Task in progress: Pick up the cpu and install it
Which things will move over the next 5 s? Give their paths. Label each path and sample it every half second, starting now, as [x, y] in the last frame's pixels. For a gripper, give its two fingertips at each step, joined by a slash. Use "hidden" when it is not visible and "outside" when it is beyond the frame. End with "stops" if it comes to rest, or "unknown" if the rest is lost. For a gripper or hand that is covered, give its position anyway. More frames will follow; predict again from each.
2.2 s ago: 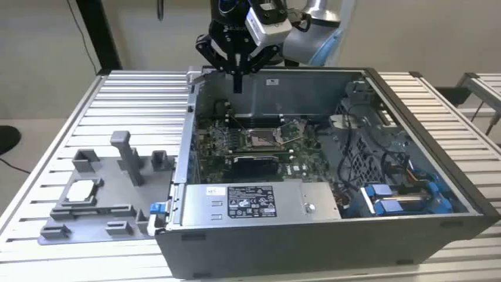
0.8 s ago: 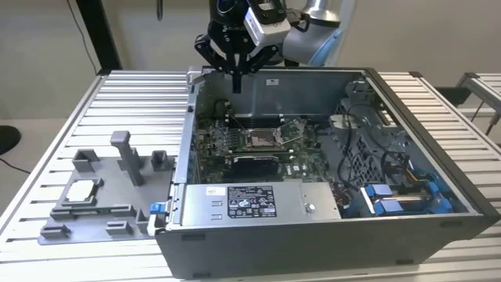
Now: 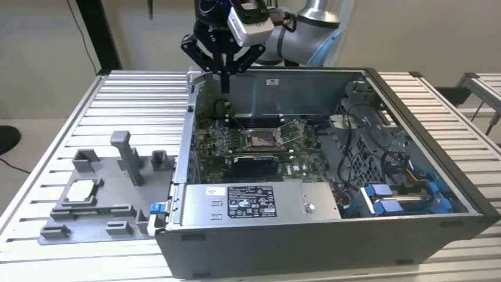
gripper: [227, 91]/[227, 91] [218, 91]/[218, 91] [209, 92]/[209, 92] [199, 94]/[199, 94] [190, 97]/[190, 97] [179, 99]/[179, 99] [168, 102]/[168, 102] [157, 103]/[157, 103] [147, 104]/[147, 104] [139, 104]/[139, 104] [131, 104]/[131, 104]

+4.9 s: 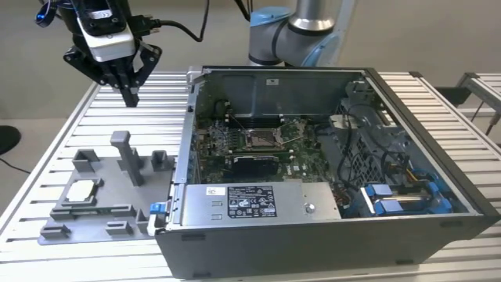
gripper: [133, 104]/[133, 104] [123, 104]/[123, 104] [117, 104]/[117, 104] [109, 104]/[109, 104] [102, 105]/[102, 105] [97, 105]/[97, 105] [91, 105]/[91, 105] [82, 105]/[82, 105] [74, 105]/[74, 105] [66, 106]/[66, 106] [57, 106]/[57, 106]

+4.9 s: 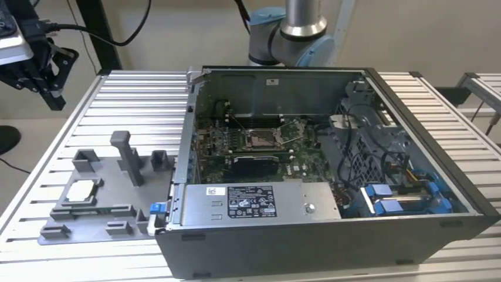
gripper: [59, 106]/[59, 106] [50, 107]/[50, 107] [42, 107]/[42, 107] [39, 107]/[39, 107] [38, 107]/[38, 107] [38, 107]/[38, 107] [38, 107]/[38, 107] [63, 100]/[4, 102] stops

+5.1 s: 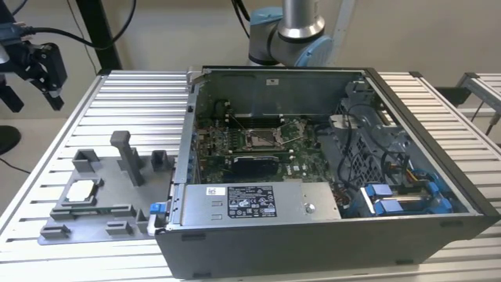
gripper: [64, 102]/[5, 104] [66, 104]/[7, 106] [67, 107]/[9, 110] [69, 111]/[12, 113] [71, 114]/[14, 116] [73, 117]/[17, 120] [74, 121]/[19, 123] [76, 124]/[21, 126] [77, 127]/[23, 129] [79, 130]/[25, 132] [80, 134]/[27, 136]

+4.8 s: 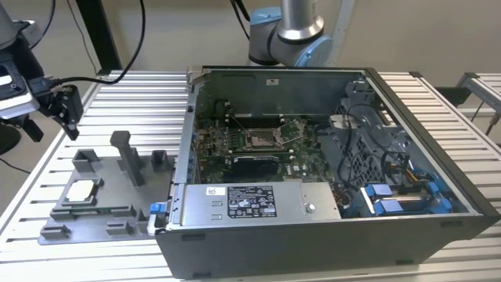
gripper: [79, 132]/[26, 135] [81, 136]/[29, 138] [82, 139]/[31, 141] [84, 142]/[33, 144] [85, 144]/[35, 146] [85, 144]/[35, 146] [85, 144]/[35, 146] [85, 144]/[35, 146] [86, 145]/[35, 147] [87, 148]/[37, 150] [87, 151]/[37, 153]

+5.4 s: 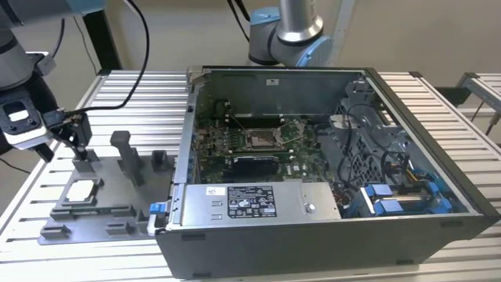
gripper: [87, 154]/[38, 156] [88, 157]/[39, 159] [89, 160]/[40, 162] [91, 163]/[42, 165] [92, 166]/[44, 168] [94, 168]/[46, 171] [95, 171]/[48, 173] [97, 174]/[50, 176] [98, 176]/[52, 178] [98, 178]/[53, 180] [99, 179]/[54, 182]

